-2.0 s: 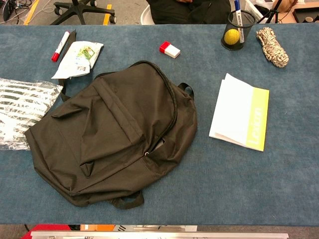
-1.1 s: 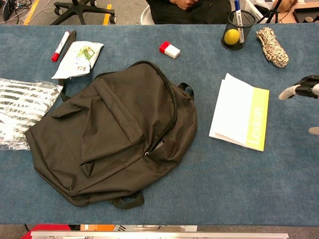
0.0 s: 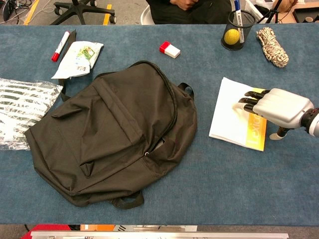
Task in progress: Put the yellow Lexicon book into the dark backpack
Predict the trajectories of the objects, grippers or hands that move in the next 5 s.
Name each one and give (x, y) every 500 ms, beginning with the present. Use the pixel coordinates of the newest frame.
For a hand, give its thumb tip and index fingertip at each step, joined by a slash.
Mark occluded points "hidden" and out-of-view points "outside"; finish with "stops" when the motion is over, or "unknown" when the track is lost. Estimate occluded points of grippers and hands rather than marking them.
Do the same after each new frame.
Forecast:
yellow and white Lexicon book: (239, 114) (236, 112) (231, 106) (221, 95) (218, 83) (250, 59) (280, 37) (286, 34) stops
left robot hand: outside outside outside outside outside outside (42, 108)/(70, 85) (87, 119)/(119, 101) (112, 120)/(150, 101) (130, 128)/(169, 116) (142, 132)/(179, 123)
right robot hand: (271, 137)/(235, 106) (263, 132)/(232, 105) (253, 123)/(226, 102) (238, 105)/(217, 90) (232, 85)/(227, 77) (265, 50)/(259, 36) (305, 29)/(300, 14) (314, 27)/(309, 11) (315, 27)/(309, 12) (314, 29)/(309, 13) (314, 30)/(309, 14)

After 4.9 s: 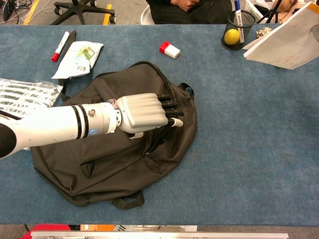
yellow and white Lexicon book: (287, 36) (287, 37) (284, 37) (265, 41) (233, 44) (198, 46) (170, 55) (156, 76) (144, 93) (135, 110) (132, 104)
dark backpack: (114, 135) (114, 134) (113, 133) (112, 132) (110, 131) (109, 131) (108, 131) (108, 131) (107, 131) (106, 134) (106, 135)
left robot hand: (142, 134)/(181, 124) (142, 126)/(170, 119) (136, 117)/(159, 109) (122, 110)/(145, 98) (111, 108)/(133, 95) (105, 108)/(127, 95) (101, 107)/(122, 94) (99, 106)/(119, 93) (96, 105)/(115, 93) stops
right robot hand: (314, 30)/(309, 14) (313, 31)/(308, 15) (310, 31)/(304, 16) (285, 34)/(280, 21) (253, 35)/(250, 24) (221, 35)/(220, 26) (193, 46)/(194, 37) (176, 70)/(178, 60) (162, 85)/(165, 77) (152, 100)/(155, 91) (150, 95)/(155, 80)

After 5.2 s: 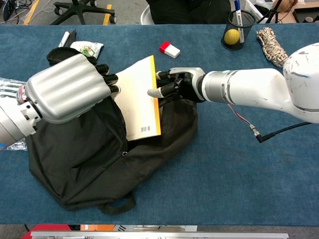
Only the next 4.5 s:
yellow and white Lexicon book: (131, 102) (136, 103) (126, 115) (127, 116) (131, 117) (135, 122) stops
dark backpack: (106, 135) (106, 135) (106, 135) (106, 135) (106, 135) (107, 136) (110, 137) (112, 140) stops
left robot hand: (96, 106)/(115, 94) (98, 107)/(117, 95) (98, 107)/(117, 95) (97, 107)/(116, 95) (97, 107)/(116, 95) (102, 108)/(123, 95) (119, 105)/(150, 88) (112, 96)/(151, 69) (56, 79)/(83, 41) (0, 75)/(6, 36)
right robot hand: (149, 93)/(156, 76) (155, 91)/(158, 75) (144, 100)/(145, 87) (142, 112)/(145, 88) (153, 113)/(152, 83) (169, 96)/(167, 63) (209, 54)/(212, 16) (240, 48)/(238, 6) (275, 53)/(257, 2) outside

